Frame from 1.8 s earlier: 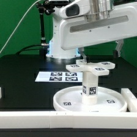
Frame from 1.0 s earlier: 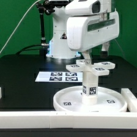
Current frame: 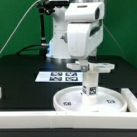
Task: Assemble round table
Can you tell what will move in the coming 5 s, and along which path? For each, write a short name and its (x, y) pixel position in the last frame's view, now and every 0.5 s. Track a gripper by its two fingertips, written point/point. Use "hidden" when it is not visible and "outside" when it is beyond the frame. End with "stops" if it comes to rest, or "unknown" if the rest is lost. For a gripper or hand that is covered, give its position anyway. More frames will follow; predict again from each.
white cross-shaped table base: (91, 69) (91, 69) (90, 69) (86, 69) (87, 69) (92, 69) (91, 69) (92, 70) stops
white table leg: (90, 90) (90, 90) (90, 90) (85, 90) (86, 90) (90, 89) (90, 89) (90, 89) stops
white round tabletop: (90, 102) (90, 102) (90, 102) (85, 102) (86, 102) (90, 101) (90, 100) (90, 101) stops
gripper: (86, 70)/(92, 63) (87, 69)/(93, 63) (88, 68)/(93, 63) (83, 68)/(89, 63) (80, 68)/(93, 64) (83, 66)/(100, 65) (84, 65)/(100, 66) (88, 66)/(97, 67) (91, 65)/(94, 68) (96, 65)/(89, 68) (99, 61)/(90, 65)

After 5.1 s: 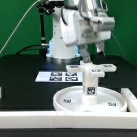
gripper: (101, 56)/(91, 59) (100, 56)/(95, 59) (95, 59)/(108, 60) (89, 59)/(112, 57) (88, 60)/(113, 56) (87, 61)/(108, 55) (88, 64)/(101, 59) (84, 67)/(94, 61) (84, 70)/(95, 64) (83, 73)/(95, 67) (85, 72)/(94, 67)

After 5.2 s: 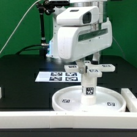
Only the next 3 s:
gripper: (85, 72)/(94, 67) (83, 71)/(99, 68) (82, 70)/(99, 69) (83, 69)/(99, 70) (87, 68)/(95, 71) (88, 68)/(94, 71) (88, 61)/(98, 64)

